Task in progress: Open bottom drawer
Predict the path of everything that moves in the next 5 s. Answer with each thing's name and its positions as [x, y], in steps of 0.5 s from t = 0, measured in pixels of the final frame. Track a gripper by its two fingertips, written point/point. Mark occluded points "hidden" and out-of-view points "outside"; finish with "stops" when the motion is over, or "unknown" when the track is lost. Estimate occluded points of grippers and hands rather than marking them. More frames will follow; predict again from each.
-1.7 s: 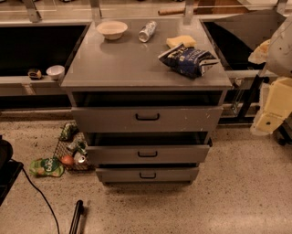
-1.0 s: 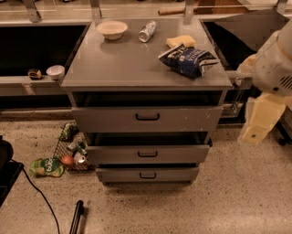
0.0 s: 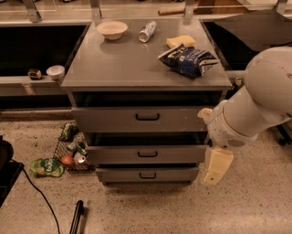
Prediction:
robot gripper with yellow fingers: [198, 115]/[207, 183] [188, 133]/[198, 197] [177, 151]/[189, 212] [170, 162]/[182, 219] [167, 168]/[179, 222] [166, 172]/[178, 222] [166, 176]/[178, 221] [164, 179]/[175, 220] [163, 179]/[174, 216] [165, 176]/[173, 213] [166, 174]/[173, 211]

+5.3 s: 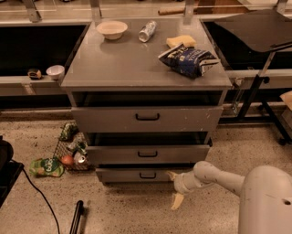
grey drawer with black handle: [147, 173] [147, 173] [147, 173] [147, 173] [147, 173] [147, 176] [147, 180] stops
robot gripper with yellow fingers: [167, 172]/[173, 209] [166, 169]/[171, 204] [165, 166]/[169, 199] [164, 164]/[166, 194] [162, 166]/[163, 189] [162, 171]/[162, 185] [162, 179]/[162, 187] [162, 179]/[162, 186] [161, 178]/[162, 185] [162, 168]/[164, 193] [160, 168]/[163, 198]

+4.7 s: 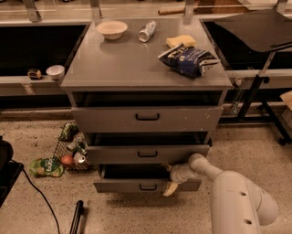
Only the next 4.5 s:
grey drawer with black handle: [147, 179] [147, 179] [147, 179] [147, 180] [147, 183] [147, 186] [147, 188] stops
robot gripper with yellow fingers: [162, 165]/[165, 195] [158, 169]/[162, 199] [155, 174]/[160, 202] [152, 180]/[157, 204] [151, 186]/[155, 203] [150, 193]/[152, 201] [147, 196]/[149, 200] [144, 196]/[146, 199] [145, 197]/[146, 200] [143, 193]/[148, 205]

